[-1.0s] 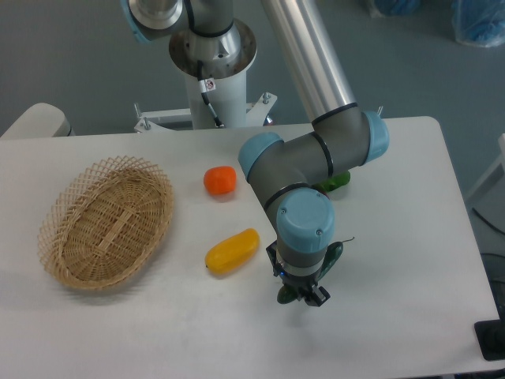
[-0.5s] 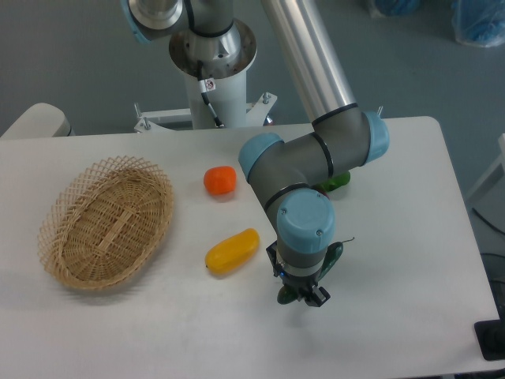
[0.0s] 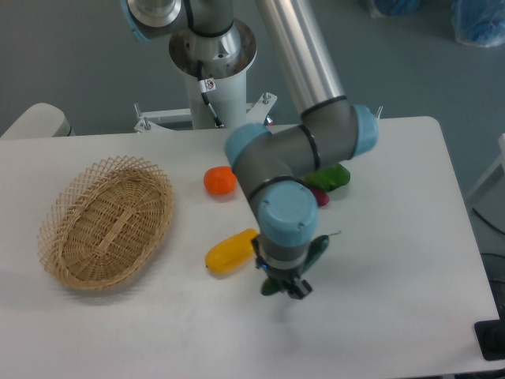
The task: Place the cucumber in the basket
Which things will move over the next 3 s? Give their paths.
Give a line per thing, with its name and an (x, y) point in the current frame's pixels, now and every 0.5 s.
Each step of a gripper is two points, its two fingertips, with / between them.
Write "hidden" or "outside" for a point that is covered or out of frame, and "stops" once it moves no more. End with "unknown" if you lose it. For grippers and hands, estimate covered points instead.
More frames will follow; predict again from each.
dark green cucumber: (295, 265) (231, 241) (171, 219) (138, 213) (132, 220) stops
gripper: (281, 284)/(280, 283) (213, 254)/(213, 254) (146, 231)/(146, 231) (117, 225)/(114, 222) (118, 245)/(96, 212) (158, 264)/(132, 230) (223, 291)/(194, 256)

